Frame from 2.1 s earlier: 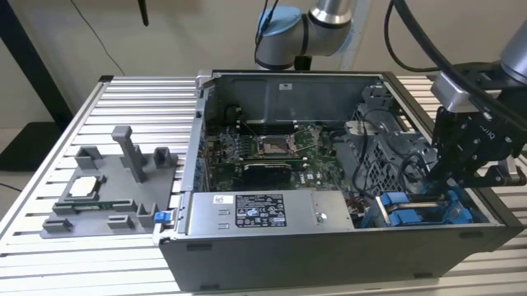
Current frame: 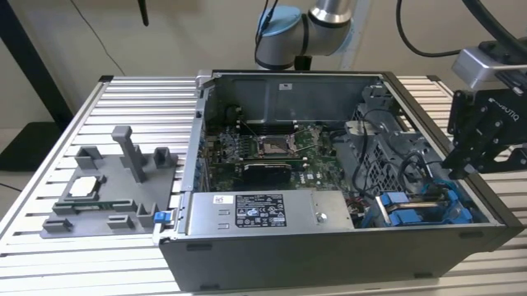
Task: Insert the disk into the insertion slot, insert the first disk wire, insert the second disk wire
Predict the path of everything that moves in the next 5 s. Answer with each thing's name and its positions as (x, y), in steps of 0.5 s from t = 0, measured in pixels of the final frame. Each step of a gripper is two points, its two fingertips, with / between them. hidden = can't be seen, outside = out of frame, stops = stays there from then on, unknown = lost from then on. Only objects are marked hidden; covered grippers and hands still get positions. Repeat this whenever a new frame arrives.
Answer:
gripper: (441, 144)/(479, 194) (442, 146)/(479, 196) (454, 176)/(454, 176) (454, 176)/(454, 176) (454, 174)/(454, 174) (448, 172)/(448, 172) (438, 169)/(438, 169) (428, 165)/(428, 165) (417, 163)/(417, 163) (412, 163)/(412, 163) (412, 163)/(412, 163)

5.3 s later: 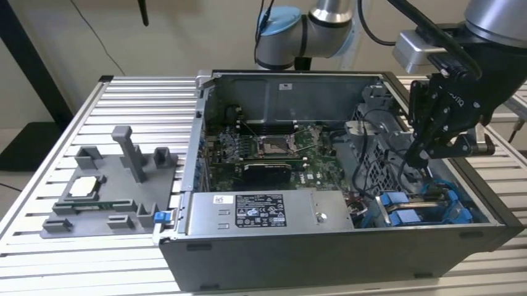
gripper: (412, 163)/(412, 163) (406, 164)/(406, 164) (406, 166)/(406, 166) (412, 169)/(412, 169) (421, 172)/(421, 172) (420, 176)/(420, 176) (420, 171)/(420, 171) (415, 139)/(447, 189) (423, 139)/(456, 189) (424, 136)/(456, 186) (417, 132)/(445, 183)

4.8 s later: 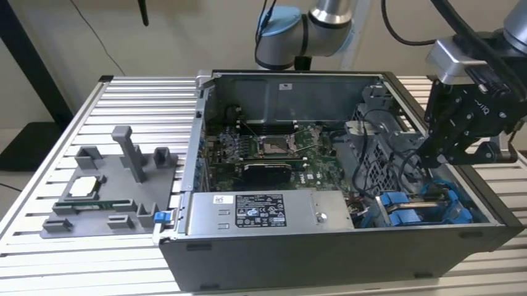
gripper: (419, 132)/(448, 183) (423, 160)/(423, 160) (425, 163)/(425, 163) (427, 173)/(427, 173) (424, 177)/(424, 177) (419, 180)/(419, 180) (420, 184)/(420, 184) (423, 187)/(423, 187) stops

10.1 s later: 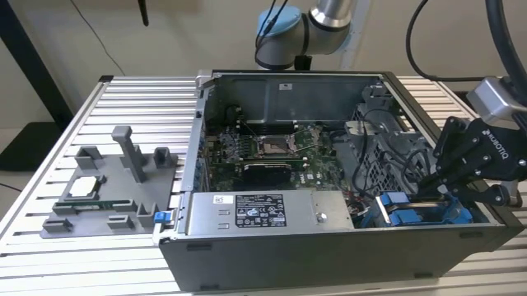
gripper: (426, 193)/(426, 193) (426, 193)/(426, 193) (426, 193)/(426, 193) (426, 193)/(426, 193) (426, 193)/(426, 193) (427, 193)/(427, 193) (424, 194)/(424, 194) (419, 164)/(444, 219) (425, 154)/(453, 210) (432, 143)/(462, 200) (435, 138)/(467, 195)

